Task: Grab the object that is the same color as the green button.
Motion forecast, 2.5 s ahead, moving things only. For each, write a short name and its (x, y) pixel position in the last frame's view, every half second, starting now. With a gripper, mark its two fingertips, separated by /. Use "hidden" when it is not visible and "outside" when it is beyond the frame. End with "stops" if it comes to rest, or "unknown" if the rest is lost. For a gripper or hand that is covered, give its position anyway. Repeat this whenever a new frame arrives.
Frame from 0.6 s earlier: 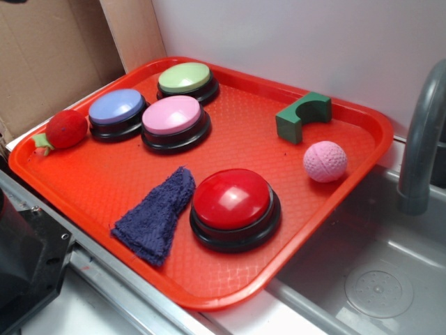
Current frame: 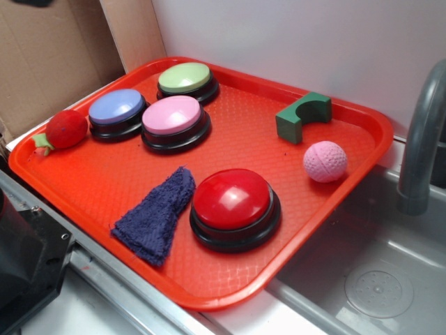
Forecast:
green arch block: (302, 116) (302, 116) (302, 116) (302, 116) (302, 116) (293, 112)
robot's right gripper: (17, 0)/(54, 7) (148, 20)/(205, 27) (243, 58)/(300, 65) (272, 95)/(322, 103) (274, 120)/(319, 131) (281, 123)/(306, 130)

